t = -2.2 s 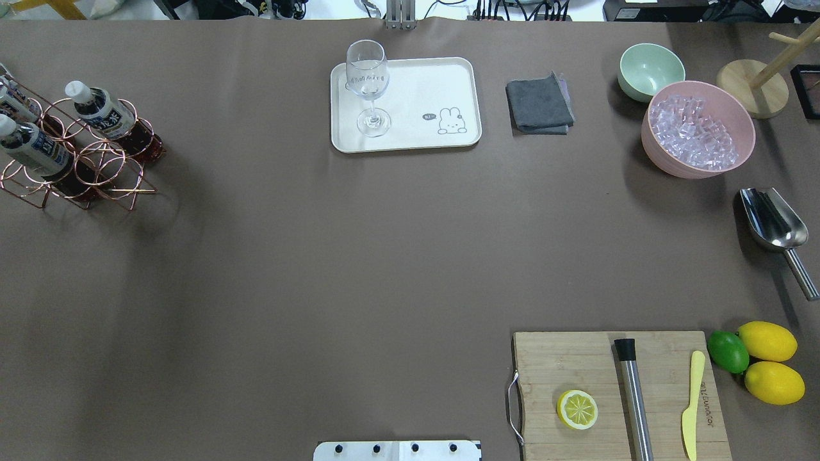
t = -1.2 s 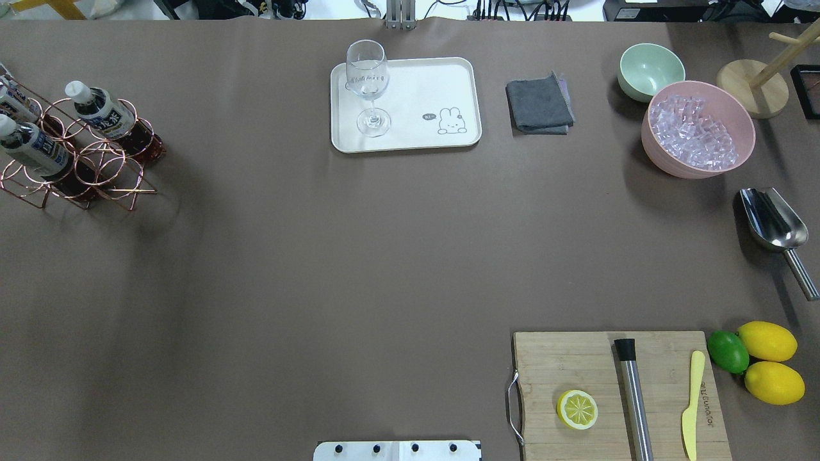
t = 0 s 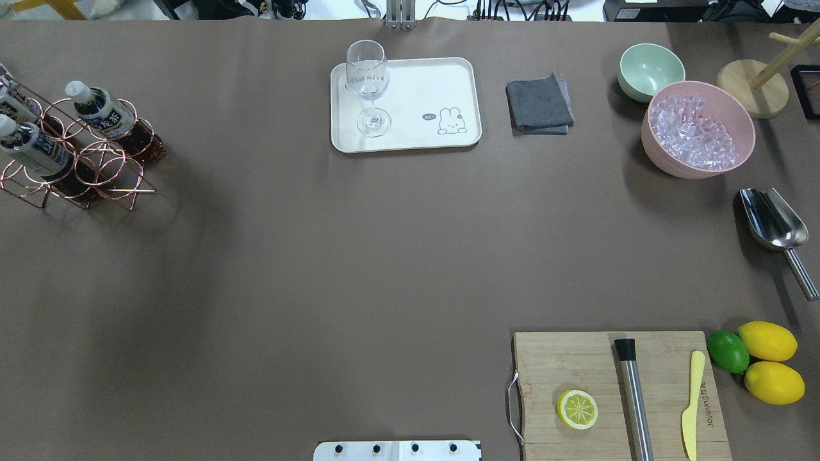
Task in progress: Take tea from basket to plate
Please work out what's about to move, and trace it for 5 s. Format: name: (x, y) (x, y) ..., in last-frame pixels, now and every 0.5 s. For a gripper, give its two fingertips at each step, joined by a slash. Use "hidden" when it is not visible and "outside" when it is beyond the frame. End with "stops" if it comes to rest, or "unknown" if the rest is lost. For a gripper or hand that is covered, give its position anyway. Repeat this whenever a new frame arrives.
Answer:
tea bottle: (50, 160) (50, 160) (50, 160) (50, 160) (50, 160) (50, 160) (50, 160) (50, 160) (50, 160) (47, 161) (30, 168)
tea bottle: (24, 113) (24, 113) (24, 113) (24, 113) (24, 113) (24, 113) (24, 113) (24, 113) (24, 113) (23, 114) (9, 121)

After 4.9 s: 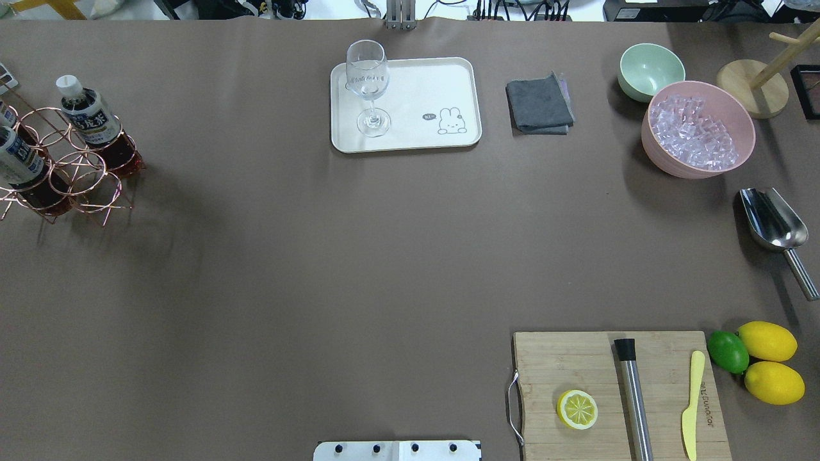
copper wire basket: (59, 161) (74, 151) (100, 148) (167, 168) (233, 187) (295, 206) (349, 224) (390, 247) (404, 261) (405, 265) (405, 268)
tea bottle: (101, 129) (119, 118) (150, 114) (219, 131) (288, 147) (351, 166) (405, 188) (443, 207) (458, 225) (461, 229) (462, 232)
tea bottle: (26, 170) (42, 162) (75, 161) (148, 181) (222, 201) (286, 221) (338, 240) (386, 265) (399, 280) (400, 284) (400, 287)
tea bottle: (8, 125) (14, 112) (33, 109) (103, 130) (172, 151) (236, 171) (292, 189) (329, 215) (343, 230) stops
robot's left gripper: outside outside (9, 50)/(5, 65) (76, 56)/(73, 72) (170, 86)/(169, 101) (256, 122)/(257, 137) (327, 142)/(327, 159) (382, 183)/(383, 199) (392, 203)/(394, 219) stops
robot's right gripper: outside outside outside outside (740, 123)/(787, 124) (677, 113)/(719, 108) (625, 100)/(665, 87) (585, 99)/(624, 78) (561, 100)/(599, 73) (507, 140)/(544, 109) (482, 161)/(520, 127)

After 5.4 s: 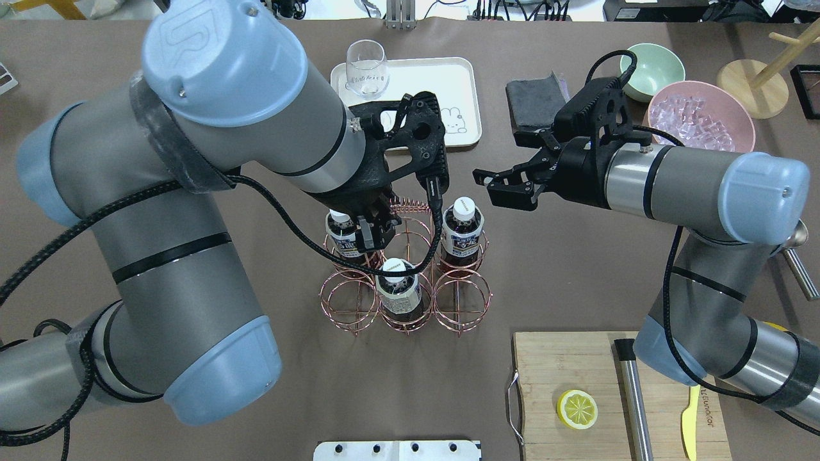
robot's right gripper: (470, 180)/(507, 145) (461, 194)/(497, 157) (456, 207)/(491, 168) (451, 218)/(485, 178) (448, 219)/(481, 178) (441, 225)/(474, 185) (437, 231)/(467, 193) (441, 218)/(452, 202) (442, 223)/(454, 205) stops

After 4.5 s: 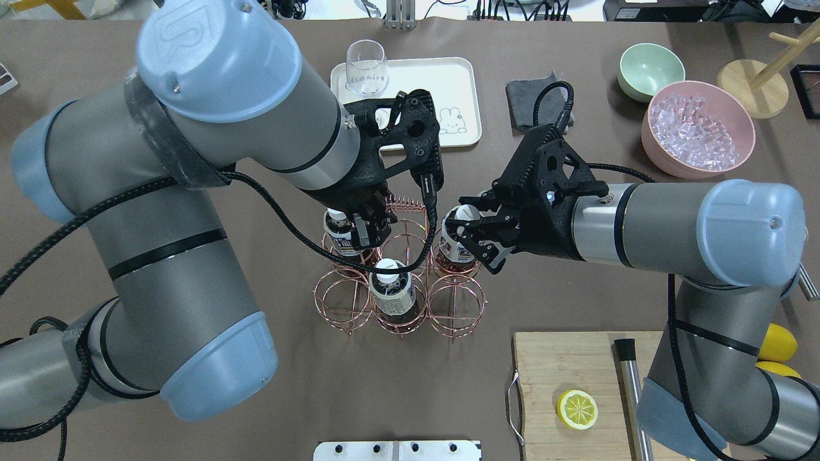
copper wire basket: (401, 271) (403, 269) (406, 265) (409, 261) (409, 261) (409, 261) (409, 261) (405, 253) (390, 220) (374, 187) (308, 158)
tea bottle: (460, 238) (463, 226) (467, 209) (473, 188) (518, 141) (558, 102) (567, 67) (533, 56) (481, 58) (446, 64) (441, 74)
tea bottle: (395, 292) (398, 290) (402, 285) (407, 279) (406, 280) (406, 280) (406, 280) (402, 272) (387, 240) (369, 209) (298, 177)
tea bottle: (345, 236) (345, 236) (344, 238) (343, 239) (343, 239) (343, 239) (343, 239) (340, 231) (324, 197) (308, 165) (239, 133)
robot's left gripper: (390, 208)/(391, 223) (390, 208)/(392, 223) (390, 208)/(391, 224) (389, 208)/(391, 224) (389, 209)/(390, 224) (388, 209)/(389, 225) (387, 209)/(388, 225) (387, 209)/(388, 225) (364, 167)/(366, 183) (317, 112)/(320, 128) (198, 50)/(200, 66)
robot's right gripper: (446, 225)/(458, 206) (447, 222)/(459, 202) (457, 189)/(469, 170) (495, 132)/(508, 114) (541, 80)/(555, 62) (576, 43)/(590, 28) (578, 27)/(592, 15) (529, 3)/outside (453, 3)/outside (434, 22)/(449, 14) (425, 44)/(440, 36)

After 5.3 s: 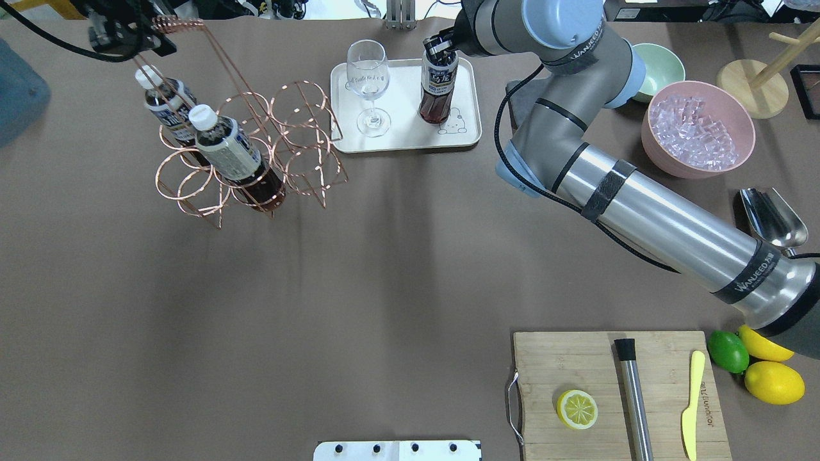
copper wire basket: (251, 143) (183, 108) (110, 133) (85, 129) (88, 157) (82, 152) (87, 159) (93, 149) stops
tea bottle: (238, 159) (171, 127) (88, 143) (64, 144) (60, 169) (46, 160) (50, 174) (64, 164) stops
tea bottle: (179, 115) (106, 88) (29, 121) (12, 113) (30, 124) (29, 112) (36, 125) stops
robot's left gripper: (118, 25)/(121, 40) outside/(4, 30) outside outside outside outside outside outside outside outside outside
robot's right gripper: (424, 44)/(439, 36) (414, 42)/(450, 23) (444, 49)/(489, 25) (587, 75)/(635, 54) (715, 121)/(767, 107) outside outside outside outside outside outside

